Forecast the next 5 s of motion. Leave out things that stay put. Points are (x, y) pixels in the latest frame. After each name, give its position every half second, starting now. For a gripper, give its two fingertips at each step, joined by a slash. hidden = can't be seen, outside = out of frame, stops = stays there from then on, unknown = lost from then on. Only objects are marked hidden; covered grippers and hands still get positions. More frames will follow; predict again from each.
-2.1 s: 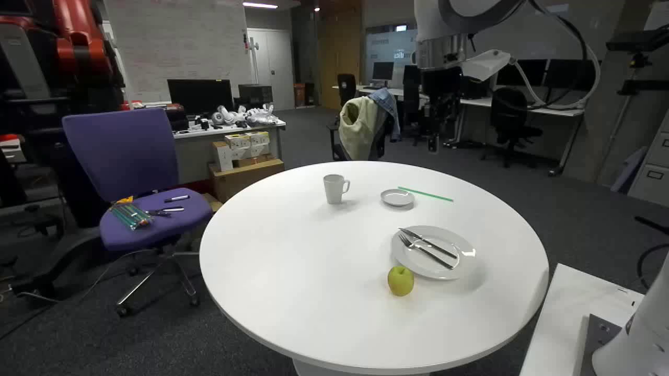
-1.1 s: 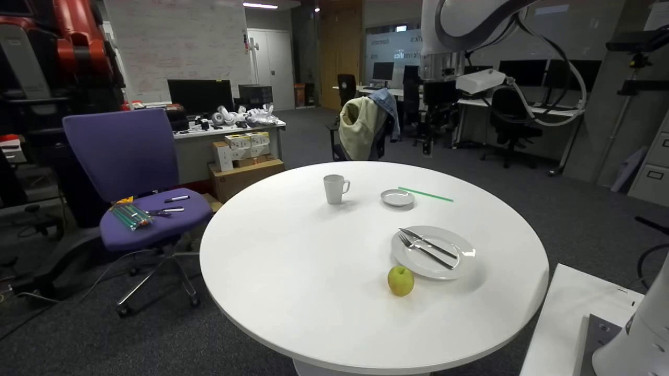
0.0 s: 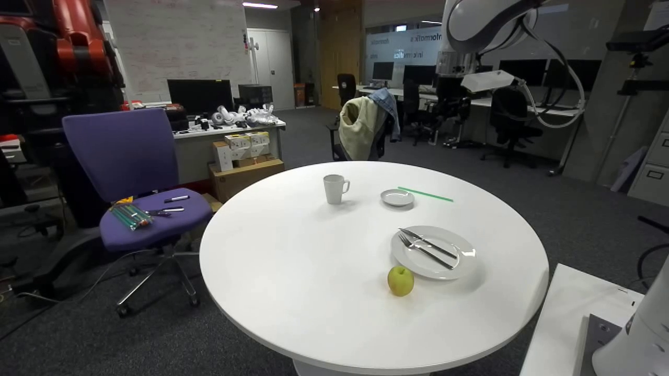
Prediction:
gripper: (454, 137)/(433, 144) (449, 137)/(428, 143) (449, 132)/(428, 139) (435, 140)/(415, 143) (432, 138)/(412, 141) (427, 149)/(408, 152) (413, 161)/(396, 166) (409, 167)/(393, 171) (409, 170)/(393, 175) (409, 180)/(393, 185) (405, 193)/(387, 197)

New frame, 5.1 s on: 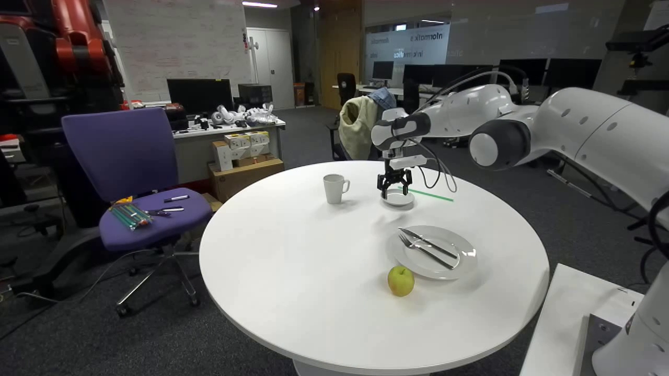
small white saucer: (397, 197) (397, 197) (397, 197) (399, 197) (400, 197) (402, 197) (406, 198) (412, 199) (414, 200) stops
gripper: (405, 195)/(387, 199) (406, 199)/(387, 203) (406, 200)/(388, 205) (408, 199)/(390, 205) (408, 199)/(392, 204) (408, 200)/(394, 205) (405, 202)/(398, 204) (408, 201)/(395, 205) (403, 202)/(400, 203) stops

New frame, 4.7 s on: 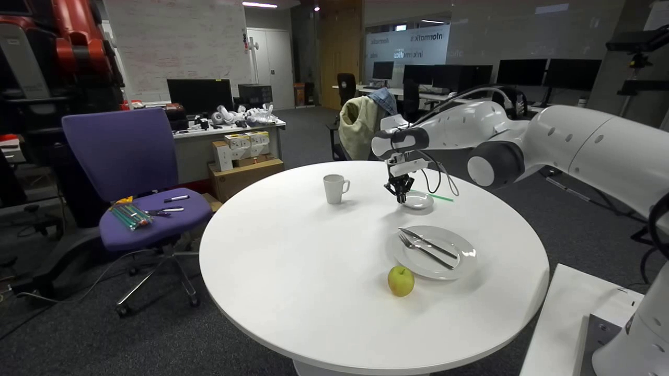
gripper: (404, 202)/(401, 203) (404, 204)/(402, 205) (403, 205)/(400, 206) (401, 206)/(398, 206) (397, 205)/(395, 205) (390, 201)/(388, 201) stops

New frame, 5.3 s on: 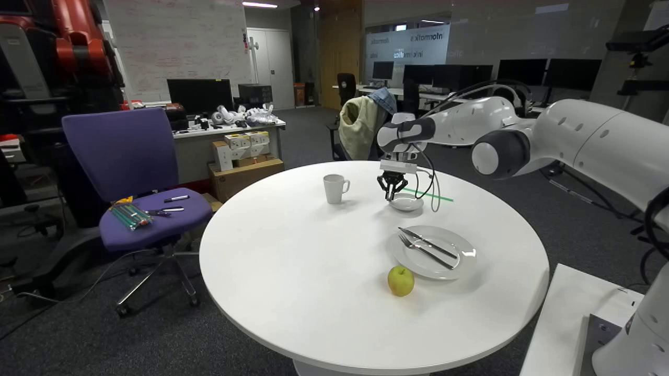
gripper: (391, 201)/(388, 200) (392, 201)/(390, 201) (396, 202)/(394, 202) (398, 201)/(395, 201) (397, 201)/(395, 200) (402, 204)/(399, 204) (406, 209)/(404, 209) (407, 211)/(405, 211) (408, 212)/(406, 211) (413, 213)/(411, 213) (425, 215)/(425, 215)

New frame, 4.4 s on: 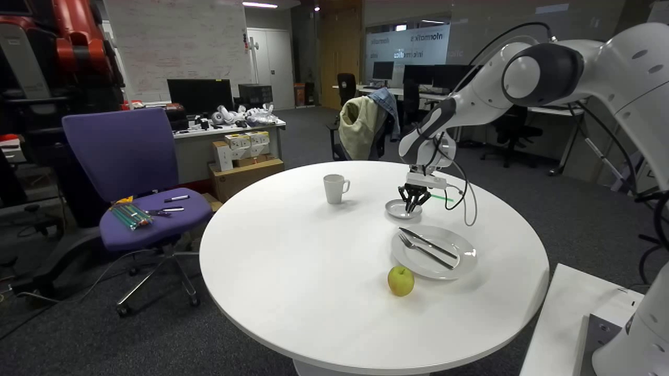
small white saucer: (403, 209) (411, 211) (419, 213) stops
gripper: (411, 212)/(408, 212) (424, 215)/(423, 215) (426, 215)/(426, 215) (427, 215)/(427, 215) (424, 216)/(424, 216) (421, 212)/(421, 212) (422, 199)/(421, 199) (419, 186)/(416, 186) (421, 188)/(413, 189) (418, 175)/(400, 178) (399, 163)/(378, 163)

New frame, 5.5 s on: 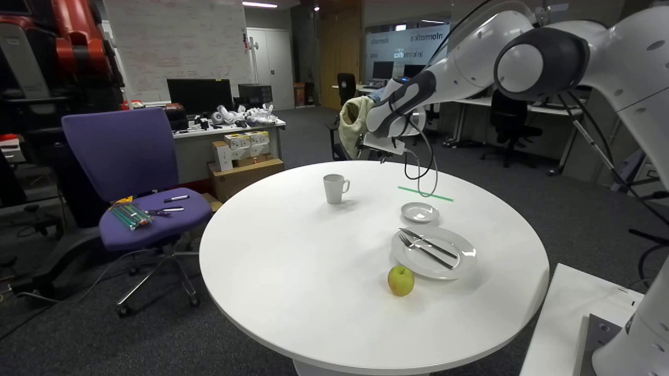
gripper: (381, 162)/(360, 157) (371, 171)/(350, 165) (368, 175)/(347, 168) (369, 176)/(348, 171) (371, 188)/(350, 183) (363, 185)/(343, 179) (358, 179)/(339, 172) (358, 184)/(339, 177) (355, 184)/(344, 180) (350, 181)/(349, 181) (351, 181)/(350, 181)

